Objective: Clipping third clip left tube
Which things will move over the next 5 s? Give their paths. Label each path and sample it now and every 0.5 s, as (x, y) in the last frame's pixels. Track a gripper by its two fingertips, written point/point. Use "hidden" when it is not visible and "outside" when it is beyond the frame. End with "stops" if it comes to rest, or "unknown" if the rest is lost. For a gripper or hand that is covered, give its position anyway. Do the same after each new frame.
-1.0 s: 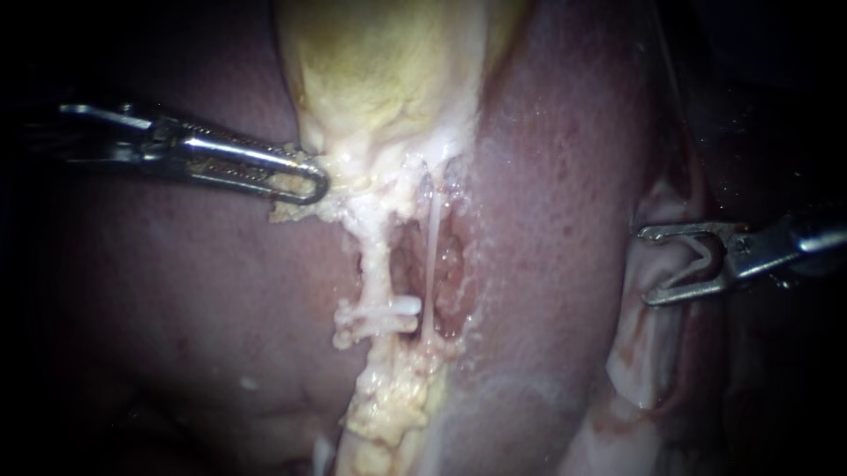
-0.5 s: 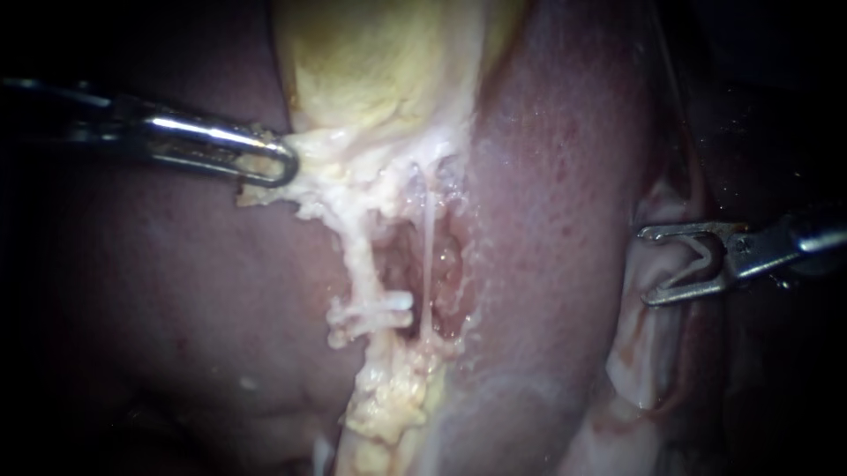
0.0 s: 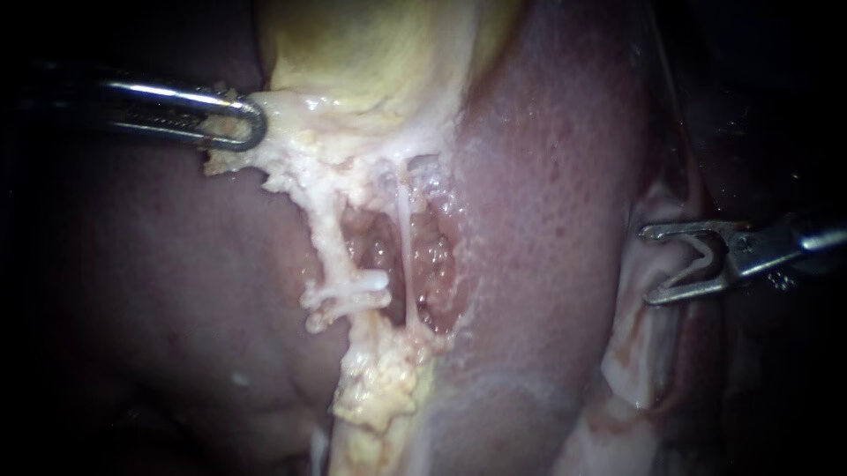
white surgical clip: (682, 262) (671, 264) (587, 270) (501, 274) (456, 271) (445, 265) (428, 259) (394, 258) (359, 253) (337, 248) (337, 248)
left gripper: (266, 123)/(261, 132) (273, 126)/(267, 135) (277, 128)/(272, 138) (280, 130)/(275, 139) stops
right gripper: (641, 231)/(647, 299) (625, 233)/(633, 309) (539, 240)/(539, 318) (453, 243)/(446, 323) (409, 239)/(400, 319) (399, 237)/(396, 310) (386, 233)/(382, 302) (359, 235)/(349, 302) (318, 229)/(312, 295) (287, 223)/(286, 286) (287, 222)/(282, 281)

